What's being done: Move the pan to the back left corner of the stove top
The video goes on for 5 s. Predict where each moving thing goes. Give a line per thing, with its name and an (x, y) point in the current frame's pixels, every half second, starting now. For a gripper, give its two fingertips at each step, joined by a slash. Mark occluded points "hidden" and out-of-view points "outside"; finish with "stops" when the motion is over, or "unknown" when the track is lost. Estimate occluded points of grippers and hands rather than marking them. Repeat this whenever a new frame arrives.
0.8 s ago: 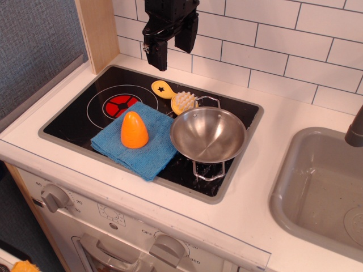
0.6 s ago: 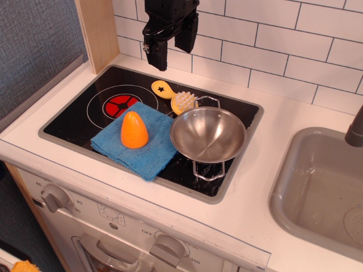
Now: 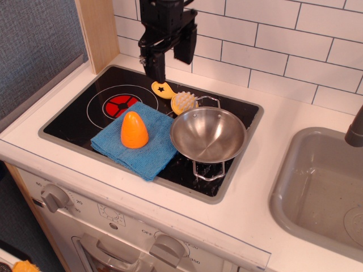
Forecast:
steel pan with two handles: (208, 136) (208, 136) (208, 136) (208, 136) (211, 135) (219, 133) (229, 132) (224, 112) (167, 80) (128, 69) (119, 74)
black robot gripper: (160, 82)/(187, 63) (162, 116)/(195, 96) (164, 146)/(201, 124) (170, 165)/(209, 144) (181, 168)/(207, 154) (190, 163)/(207, 153) (198, 155)/(211, 146) (193, 136)/(203, 127) (140, 103)/(150, 94) (105, 94)/(116, 84) (95, 103)/(112, 88)

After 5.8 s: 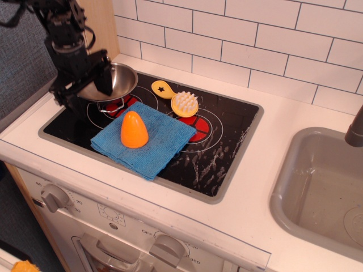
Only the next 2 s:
black robot gripper: (80, 116)/(107, 95) (76, 94)/(105, 70) (73, 79)/(104, 53) (72, 75)/(103, 47) (72, 74)/(103, 46)

